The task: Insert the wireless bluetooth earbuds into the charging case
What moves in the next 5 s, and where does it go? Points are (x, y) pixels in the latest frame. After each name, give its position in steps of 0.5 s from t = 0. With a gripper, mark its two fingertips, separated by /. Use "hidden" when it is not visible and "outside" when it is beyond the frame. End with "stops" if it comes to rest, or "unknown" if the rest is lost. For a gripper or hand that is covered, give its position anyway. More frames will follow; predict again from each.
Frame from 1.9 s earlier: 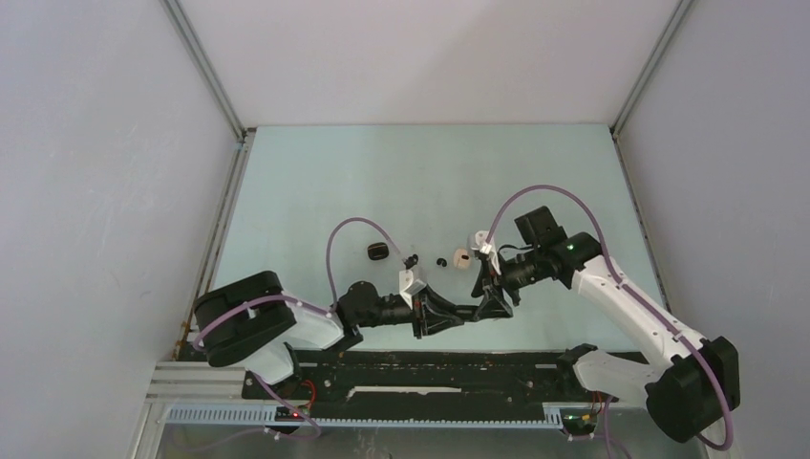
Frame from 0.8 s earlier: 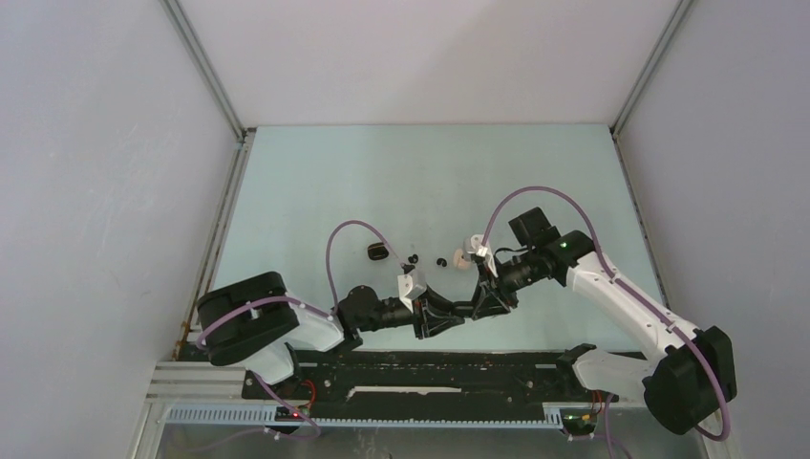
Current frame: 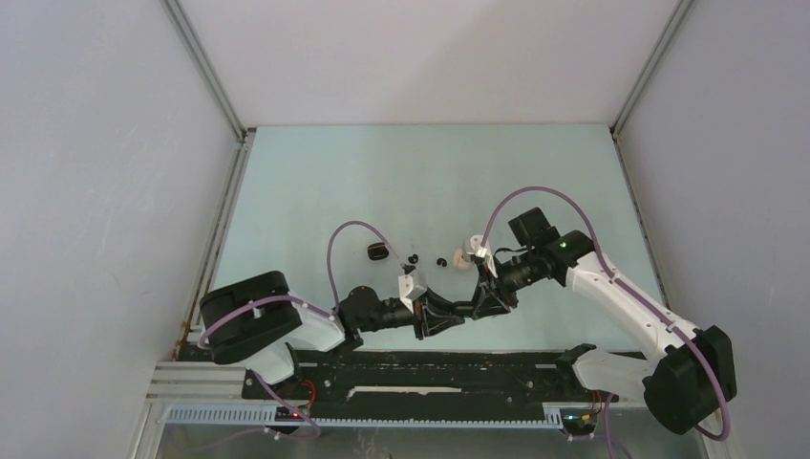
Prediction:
black oval charging case: (467, 309) (468, 308) (466, 304) (451, 294) (435, 294) stops
black earbud: (442, 262) (442, 262) (442, 262) (442, 262) (442, 262) (442, 262) (441, 262) (441, 262) (448, 252) (462, 248) (458, 270)
robot's left gripper: (463, 312)/(465, 318) (465, 314)/(466, 321) (462, 312)/(464, 318) (451, 293)/(454, 300) (431, 298)/(433, 305) (431, 298)/(433, 304) (430, 299)/(433, 305) (432, 300)/(434, 307) (432, 302)/(434, 308) (433, 302)/(435, 308) (436, 296)/(438, 303)
robot's right gripper: (471, 315)/(470, 308) (470, 301)/(469, 290) (480, 279)/(479, 270) (484, 252)/(486, 246) (446, 242)/(449, 239) (442, 257)/(446, 253) (442, 261)/(446, 256) (441, 264)/(442, 263) (447, 256)/(447, 256) (470, 237)/(470, 237) (455, 286)/(455, 285)

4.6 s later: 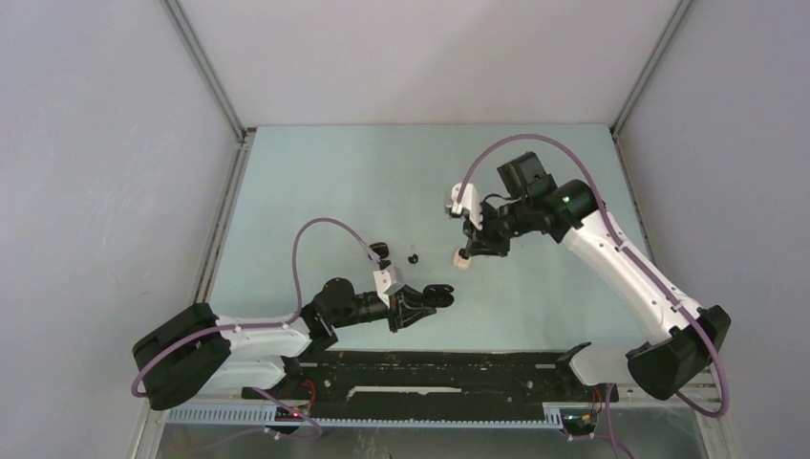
black oval charging case: (438, 297) (439, 294) (439, 293) (438, 292) (437, 291) (434, 290) (422, 282) (397, 263) (384, 253) stops
black earbud: (463, 254) (455, 276) (451, 290) hidden hidden hidden hidden hidden hidden hidden hidden
robot's left gripper: (433, 302)/(436, 308) (436, 296)/(438, 303) (436, 297)/(438, 304) (436, 297)/(438, 304) (436, 297)/(437, 304) (436, 297)/(437, 304) (424, 291)/(426, 297) (393, 269)/(397, 274) (382, 261)/(387, 265) stops
robot's right gripper: (466, 252)/(466, 252) (453, 289)/(453, 288) (450, 292)/(450, 291) (449, 293)/(449, 292) (452, 296)/(451, 289) (464, 279)/(464, 272) (462, 232)/(463, 229) (446, 241)/(447, 238) (430, 252)/(432, 246) (412, 262)/(419, 252) (415, 260)/(423, 249)

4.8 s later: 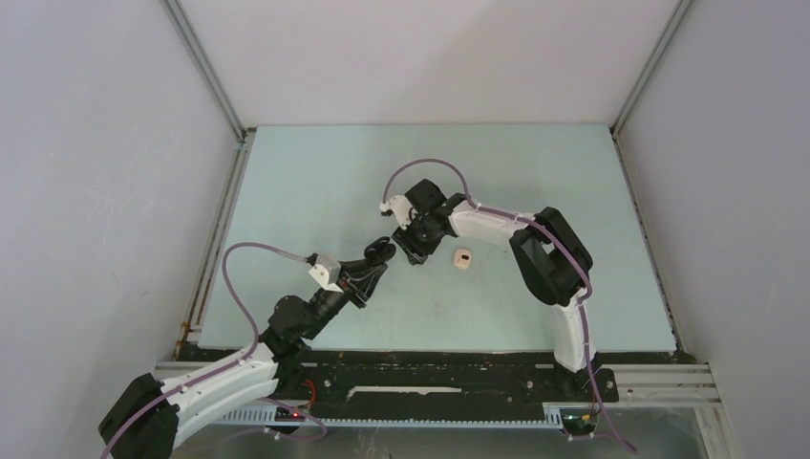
black earbud: (413, 259) (417, 254) (422, 249) (423, 249) (423, 249) (422, 249) (420, 249) (416, 251) (416, 250) (423, 244) (447, 225)
robot's right gripper: (413, 262)/(421, 250) (420, 256)/(428, 245) (438, 246)/(447, 236) (432, 245)/(439, 240) (428, 243)/(434, 240) (426, 247)/(431, 244) (422, 244)/(426, 241) (415, 247)/(421, 244) (415, 248)/(420, 245) (417, 246)/(418, 245) (450, 220)/(450, 219)

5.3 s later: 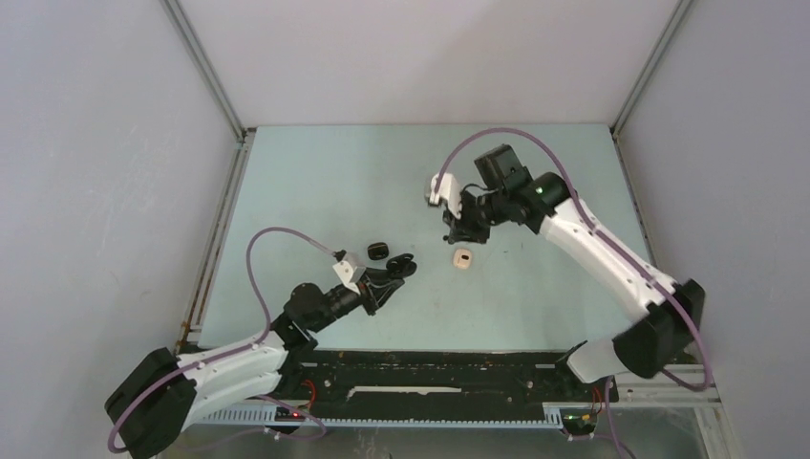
black oval charging case: (401, 266) (421, 286) (427, 293) (427, 295) (427, 295) (427, 296) (427, 297) (429, 298) (435, 295) (449, 274) (452, 278)
robot's left gripper: (399, 274)/(402, 279) (417, 293)/(419, 299) (422, 299)/(423, 305) (422, 300)/(423, 306) (422, 299)/(423, 306) (422, 299)/(423, 306) (422, 299)/(423, 305) (424, 299)/(425, 305) (430, 300)/(431, 305) (446, 277)/(449, 279) (456, 278)/(458, 276)
robot's right gripper: (451, 237)/(451, 237) (433, 287)/(433, 286) (420, 290)/(420, 289) (420, 293)/(420, 293) (421, 295)/(420, 291) (422, 296)/(420, 290) (421, 289)/(419, 280) (468, 241)/(481, 206) (486, 247)/(503, 232) (502, 238)/(521, 229) (502, 237)/(522, 225)

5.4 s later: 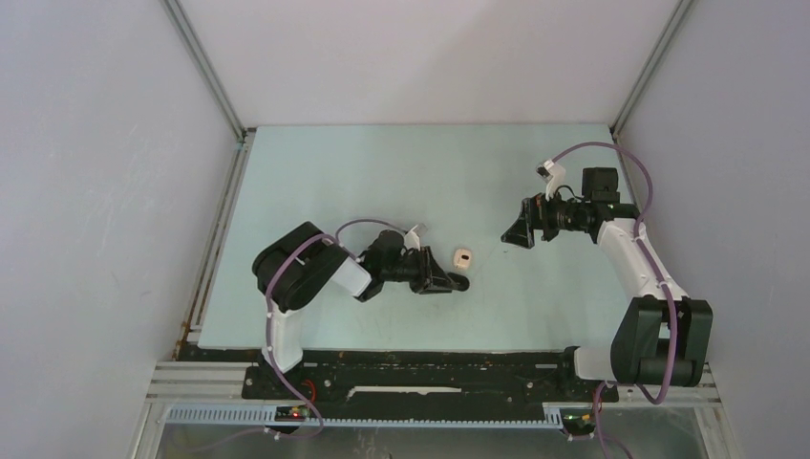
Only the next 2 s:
robot's left gripper: (453, 288)/(456, 286) (441, 289)/(452, 287) (391, 273)/(411, 276) (310, 205)/(349, 206) (302, 222)/(340, 222)
robot's right gripper: (503, 237)/(522, 224) (503, 237)/(522, 225) (504, 235)/(525, 223) (508, 221)/(534, 210) (509, 216)/(538, 205)

